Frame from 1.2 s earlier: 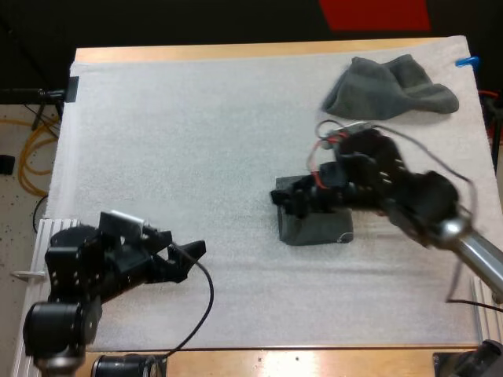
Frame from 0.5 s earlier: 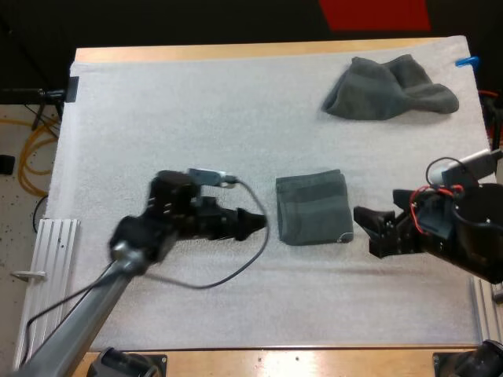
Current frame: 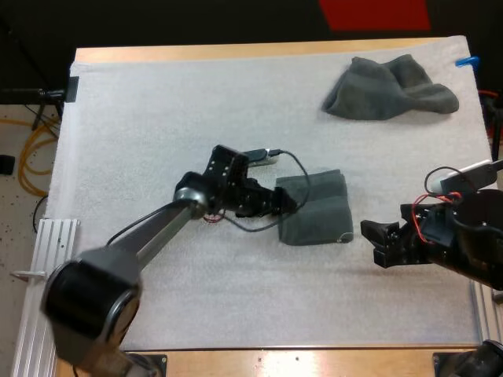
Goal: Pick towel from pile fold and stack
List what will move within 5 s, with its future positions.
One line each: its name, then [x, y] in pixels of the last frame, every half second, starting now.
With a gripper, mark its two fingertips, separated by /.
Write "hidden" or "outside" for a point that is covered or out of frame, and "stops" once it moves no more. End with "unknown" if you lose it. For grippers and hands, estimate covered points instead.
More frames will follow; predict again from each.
folded dark gray towel: [314, 208] [315, 208] [318, 208] [280, 203] [195, 195] [146, 196] [135, 199] [131, 200] stops
robot's left gripper: [277, 207]/[305, 200] [296, 217]/[322, 205] [314, 221]/[331, 214] [284, 204]/[286, 203] [173, 187]/[175, 187] [126, 191]/[128, 190] [107, 192]/[125, 192] [114, 178]/[136, 176] [126, 211]/[146, 208] [118, 163]/[140, 160] [92, 145]/[118, 143]
robot's right gripper: [363, 228]/[398, 202] [365, 232]/[399, 204] [368, 233]/[403, 205] [372, 229]/[408, 202] [375, 226]/[413, 199] [375, 226]/[413, 199] [374, 224]/[412, 197] [374, 223]/[412, 196] [374, 223]/[412, 196] [372, 219]/[410, 192] [354, 168]/[391, 146]

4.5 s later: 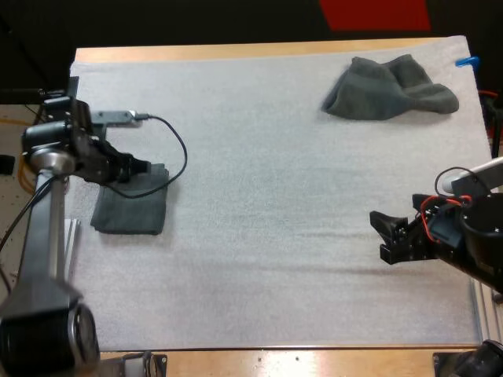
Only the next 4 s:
robot's left gripper: [118, 163]/[140, 160] [92, 145]/[118, 143] [96, 148]/[122, 148] [102, 154]/[130, 158] [64, 214]/[99, 218] [61, 304]/[96, 307] [81, 333]/[112, 335] [89, 287]/[119, 289] [107, 268]/[134, 270]
robot's right gripper: [372, 219]/[410, 192] [354, 168]/[391, 146] [423, 134]/[465, 123] [474, 147]/outside [493, 191]/outside [491, 260]/outside [474, 272]/outside [464, 255]/outside [454, 254]/[501, 244]

